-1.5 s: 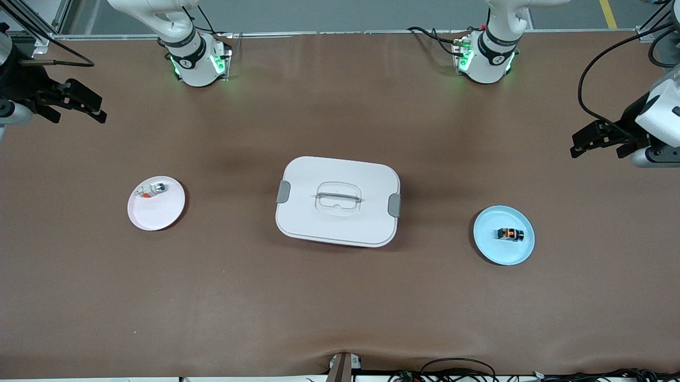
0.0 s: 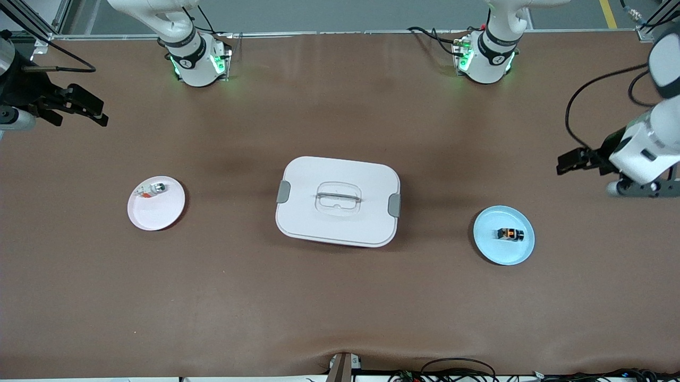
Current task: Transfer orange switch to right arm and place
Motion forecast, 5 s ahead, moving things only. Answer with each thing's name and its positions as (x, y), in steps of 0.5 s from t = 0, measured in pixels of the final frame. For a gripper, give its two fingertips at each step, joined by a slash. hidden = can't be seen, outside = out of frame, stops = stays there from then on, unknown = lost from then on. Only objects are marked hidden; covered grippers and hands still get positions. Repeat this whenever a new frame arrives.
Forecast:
orange and black switch: (511, 235) (511, 235) (511, 235) (511, 235) (511, 235) (511, 235) (508, 233) (519, 218) (530, 203) (483, 178) (434, 152)
robot's left gripper: (560, 170)/(600, 171) (539, 207)/(574, 208) (520, 226)/(552, 230) (507, 230)/(537, 233) (500, 234)/(529, 238) (497, 234)/(525, 238) (500, 234)/(521, 237) (503, 235)/(525, 237) (522, 205)/(546, 207) (505, 171)/(529, 166) (433, 140)/(456, 129)
robot's right gripper: (64, 122)/(106, 122) (63, 123)/(105, 123) (63, 123)/(105, 123) (63, 123)/(105, 123) (63, 123)/(105, 123) (64, 123)/(106, 123) (64, 123)/(106, 123) (63, 123)/(105, 123) (59, 124)/(100, 125) (59, 129)/(97, 132) (91, 156)/(125, 160)

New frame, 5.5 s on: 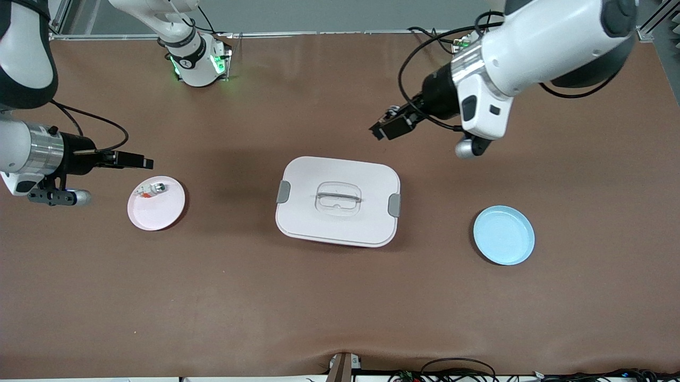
orange and black switch: (384, 126) (343, 137) (302, 147) (296, 149) (296, 149) (297, 150) (297, 151) (297, 152) (298, 154) stops
robot's left gripper: (375, 134)/(393, 116) (324, 156)/(335, 132) (293, 164)/(302, 140) (292, 165)/(300, 141) (292, 165)/(300, 142) (293, 167)/(301, 143) (293, 167)/(301, 144) (294, 168)/(301, 144) (296, 171)/(303, 147) stops
robot's right gripper: (124, 164)/(152, 165) (166, 165)/(190, 167) (233, 156)/(259, 152) (271, 156)/(297, 144) (273, 168)/(297, 151) (276, 176)/(298, 160) (277, 176)/(299, 160) (279, 173)/(300, 156) (281, 167)/(303, 150) stops

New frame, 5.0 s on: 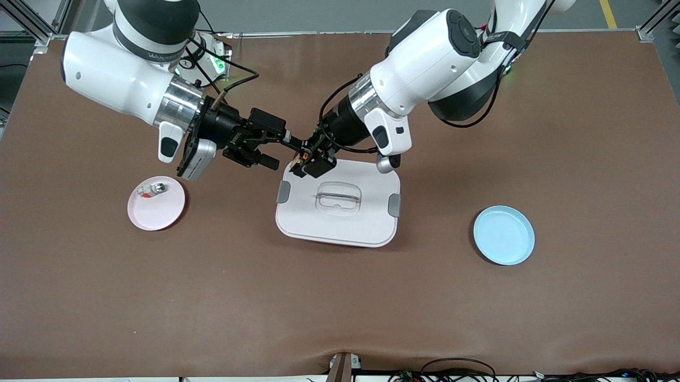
orange and black switch: (301, 157) (301, 157) (301, 157) (301, 157) (301, 158) (301, 159) (297, 161) (285, 168) (272, 175) (254, 181) (228, 184)
robot's left gripper: (297, 173)/(304, 149) (297, 173)/(304, 149) (297, 173)/(304, 149) (297, 173)/(304, 149) (297, 173)/(304, 149) (298, 175)/(305, 150) (298, 175)/(305, 150) (298, 177)/(307, 145) (320, 178)/(328, 146) (344, 196)/(352, 164) (361, 202)/(372, 172)
robot's right gripper: (280, 165)/(301, 147) (285, 168)/(307, 152) (286, 171)/(307, 155) (287, 173)/(307, 158) (290, 176)/(309, 162) (298, 173)/(309, 164) (298, 173)/(309, 165) (293, 179)/(305, 171) (282, 184)/(294, 174) (245, 192)/(257, 182) (213, 199)/(223, 187)

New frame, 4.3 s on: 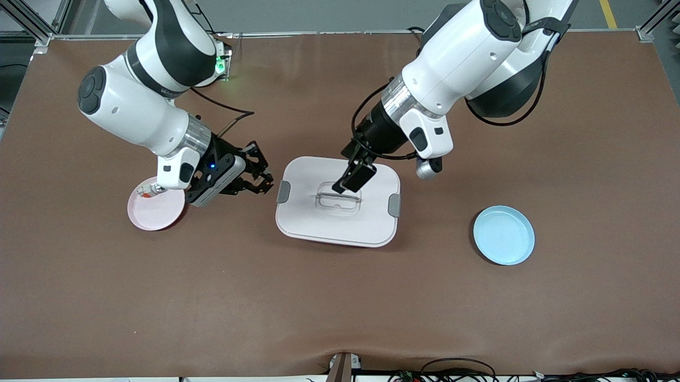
orange and black switch: (265, 179) (238, 183) (212, 186) (189, 189) hidden hidden hidden (155, 207) stops
robot's left gripper: (335, 189)/(342, 156) (352, 199)/(362, 168) (386, 206)/(399, 177) (436, 193)/(459, 169) (481, 190)/(512, 179) (525, 193)/(559, 189) (560, 189)/(597, 183) (580, 171)/(620, 169) (572, 171)/(613, 169) (564, 170)/(605, 169) (565, 171)/(605, 169)
robot's right gripper: (260, 189)/(272, 179) (225, 198)/(236, 186) (203, 196)/(212, 183) (183, 196)/(190, 184) (163, 201)/(168, 189) (151, 204)/(155, 193) (150, 210)/(154, 199) (155, 212)/(158, 201) (158, 213)/(161, 202) (161, 213)/(164, 202) (153, 221)/(162, 196)

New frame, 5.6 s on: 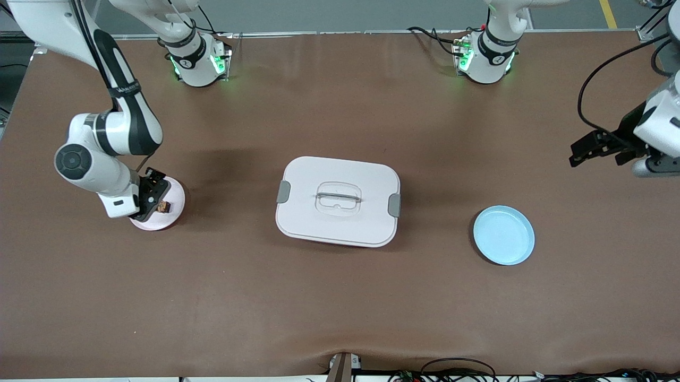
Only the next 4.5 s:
robot's left gripper: (573, 162)/(616, 161) (582, 142)/(626, 140) (590, 139)/(636, 140) stops
robot's right gripper: (144, 210)/(161, 186) (133, 184)/(159, 165) (121, 162)/(153, 149) (113, 157)/(147, 151) (90, 146)/(126, 142) (70, 136)/(109, 137) (57, 126)/(95, 131) (66, 126)/(105, 132) (63, 127)/(102, 133) (54, 124)/(94, 129)

